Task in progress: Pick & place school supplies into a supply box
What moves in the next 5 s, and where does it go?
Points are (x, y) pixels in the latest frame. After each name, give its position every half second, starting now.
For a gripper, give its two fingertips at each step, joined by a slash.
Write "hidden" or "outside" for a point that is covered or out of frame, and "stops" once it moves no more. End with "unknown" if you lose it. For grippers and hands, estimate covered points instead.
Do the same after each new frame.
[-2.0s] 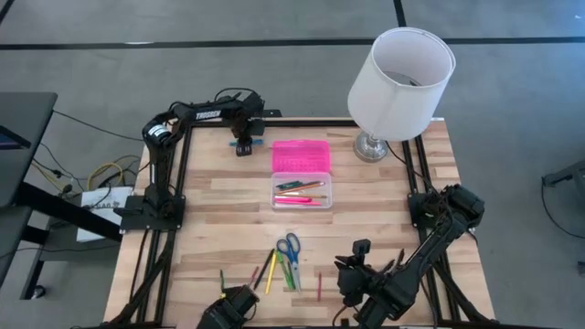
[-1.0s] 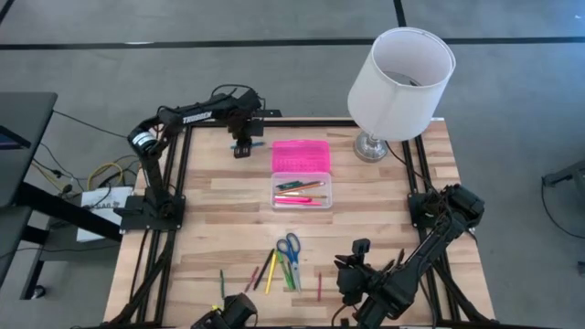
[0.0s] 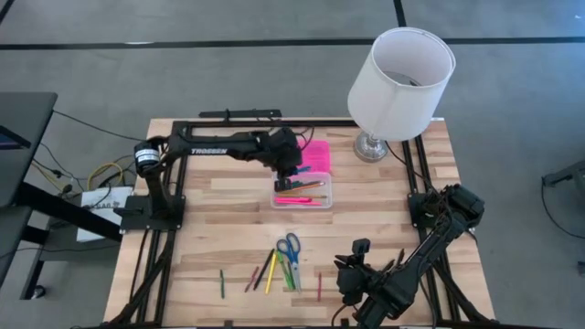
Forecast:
blue marker: (292, 171) (301, 180) (302, 183) (302, 186) (300, 189) stops
robot's left gripper: (297, 171)/(297, 173) (304, 178)/(304, 181) (301, 180)/(302, 183) (303, 188)/(303, 190) (302, 184)/(302, 189) (302, 183)/(301, 191) (277, 215)/(276, 222) (248, 233)/(248, 240) (249, 246)/(249, 254) (243, 250)/(243, 258) (242, 251)/(243, 259)
robot's right gripper: (335, 260)/(336, 256) (336, 261)/(336, 257) (337, 263)/(338, 259) (337, 262)/(338, 258) (338, 262)/(339, 258) (338, 262)/(339, 258) (352, 267)/(353, 263) (389, 273)/(391, 269) (404, 272)/(405, 268) (406, 267)/(405, 263) (392, 272)/(392, 268)

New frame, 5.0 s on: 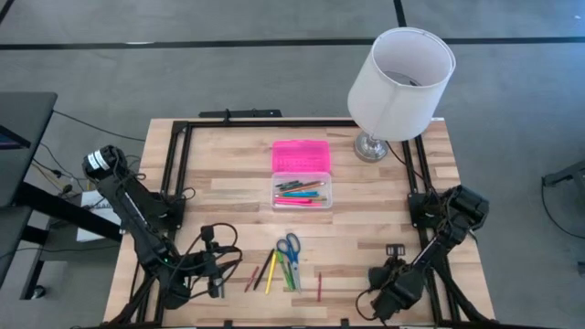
robot's right gripper: (392, 272)/(392, 268) (376, 280)/(376, 275) (354, 279)/(354, 275) (345, 277)/(345, 273) (351, 267)/(351, 263) (349, 269)/(349, 265) (350, 271)/(350, 267) (347, 273)/(347, 269) (349, 273)/(349, 272) stops

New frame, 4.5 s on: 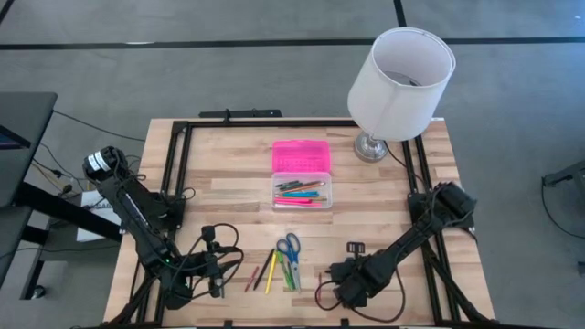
dark green pen: (364, 258) hidden hidden hidden hidden hidden hidden (299, 186) stops
robot's left gripper: (242, 251)/(243, 259) (242, 251)/(243, 259) (242, 251)/(243, 259) (242, 251)/(243, 259) (242, 251)/(243, 259) (241, 250)/(242, 258) (243, 247)/(245, 254) (246, 266)/(246, 274) (241, 280)/(239, 287) (223, 282)/(221, 289) (225, 281)/(221, 286)
robot's right gripper: (350, 274)/(350, 274) (352, 273)/(352, 273) (337, 243)/(337, 243) (316, 203)/(316, 203) (301, 193)/(301, 192) (300, 193)/(301, 189) (309, 211)/(309, 205) (324, 256)/(323, 249) (335, 269)/(335, 262) (329, 270)/(329, 263) (327, 269)/(327, 262)

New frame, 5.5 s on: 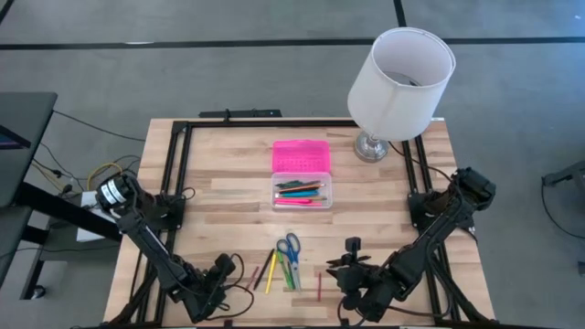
robot's left gripper: (226, 280)/(221, 285) (226, 278)/(222, 284) (229, 275)/(228, 281) (236, 271)/(236, 277) (235, 271)/(235, 272) (240, 259)/(240, 260) (251, 237)/(251, 238) (271, 211)/(271, 212) (296, 188)/(296, 188) (299, 183)/(299, 184) (295, 180)/(295, 181)

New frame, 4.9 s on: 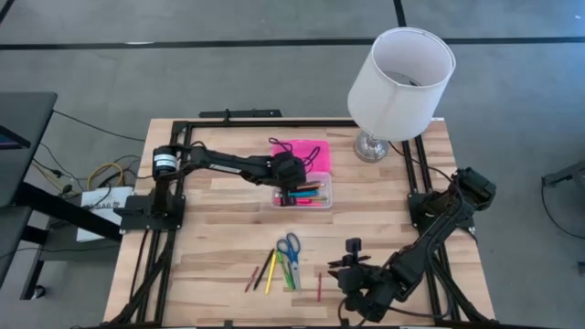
robot's left gripper: (297, 181)/(297, 182) (292, 181)/(292, 185) (293, 179)/(294, 185) (253, 203)/(254, 210) (242, 233)/(243, 240) (230, 247)/(233, 254) (231, 252)/(233, 259) stops
robot's right gripper: (328, 271)/(328, 264) (328, 271)/(328, 264) (328, 271)/(328, 264) (330, 273)/(330, 266) (339, 268)/(339, 261) (339, 268)/(338, 262) (344, 268)/(344, 263) (347, 266)/(347, 265) (346, 267)/(346, 266) (341, 259)/(341, 259) (316, 219)/(316, 219)

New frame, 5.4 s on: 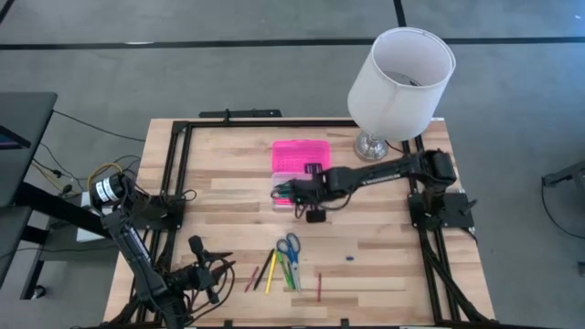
robot's left gripper: (233, 253)/(235, 260) (235, 246)/(237, 253) (235, 242)/(237, 249) (235, 243)/(238, 249) (246, 256)/(248, 264) (249, 264)/(251, 271) (252, 263)/(254, 272) (252, 268)/(254, 278) (249, 268)/(252, 277) (239, 266)/(243, 274) (235, 266)/(237, 271)
robot's right gripper: (307, 193)/(307, 193) (298, 183)/(298, 183) (296, 187)/(296, 183) (303, 203)/(302, 197) (309, 246)/(308, 239) (323, 269)/(324, 262) (333, 279)/(334, 272) stops

